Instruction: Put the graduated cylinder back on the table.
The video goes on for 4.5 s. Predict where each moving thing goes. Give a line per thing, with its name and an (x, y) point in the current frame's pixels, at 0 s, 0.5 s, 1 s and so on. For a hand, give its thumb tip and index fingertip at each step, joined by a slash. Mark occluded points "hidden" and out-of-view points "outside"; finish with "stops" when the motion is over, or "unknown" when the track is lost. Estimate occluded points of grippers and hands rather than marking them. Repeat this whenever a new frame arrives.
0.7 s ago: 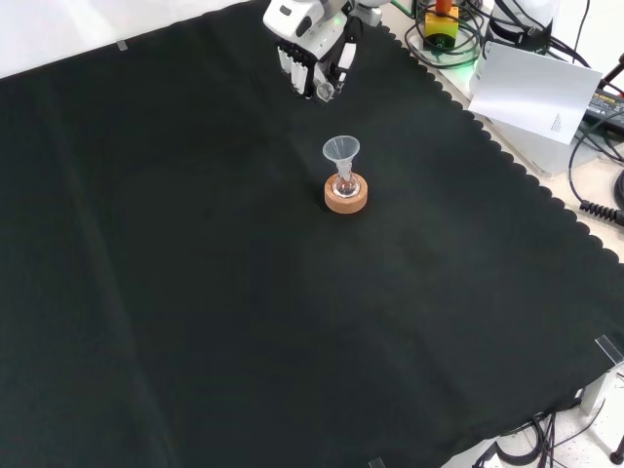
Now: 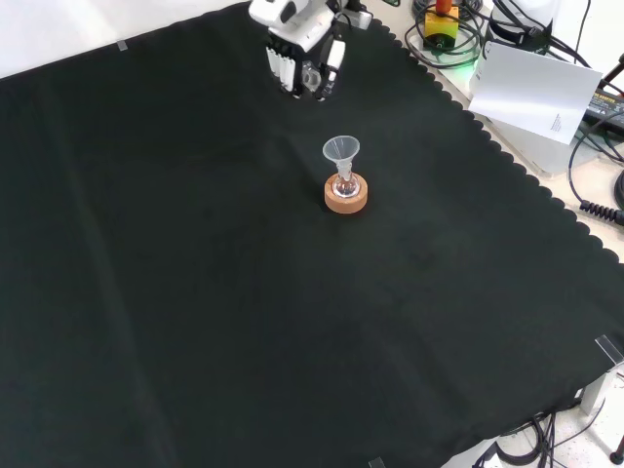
glass graduated cylinder: (309, 77) (278, 94) (254, 112) (236, 132) (218, 151) (213, 158) (210, 163) stops
white robot hand: (320, 97)/(296, 95) (289, 106)/(265, 106) (265, 123)/(241, 123) (245, 144)/(223, 144) (225, 166)/(204, 165) (220, 172)/(200, 171) (219, 177)/(198, 176) (221, 174)/(189, 177) (224, 164)/(174, 167) (225, 142)/(164, 140)

